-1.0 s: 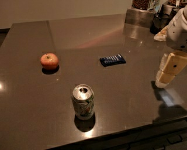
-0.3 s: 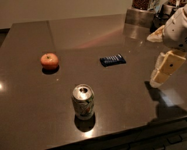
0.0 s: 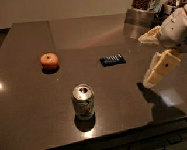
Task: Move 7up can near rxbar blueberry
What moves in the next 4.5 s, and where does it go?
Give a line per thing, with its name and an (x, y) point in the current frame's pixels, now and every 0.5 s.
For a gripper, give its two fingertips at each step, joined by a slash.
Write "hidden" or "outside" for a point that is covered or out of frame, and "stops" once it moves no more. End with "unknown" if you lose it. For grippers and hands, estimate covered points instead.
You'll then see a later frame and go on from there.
7up can: (83, 102) (83, 102) (83, 102) (83, 102) (83, 102) (84, 101) (85, 99) (98, 77) (108, 62) (113, 59)
robot gripper: (139, 40)/(146, 86) (116, 47)/(124, 98) (99, 57)/(106, 111) (89, 66)/(94, 122) (80, 72)/(83, 128) (74, 82)/(75, 116) (75, 84)/(75, 106) (90, 63)/(88, 79) (102, 49)/(99, 61) (108, 47)/(104, 58)

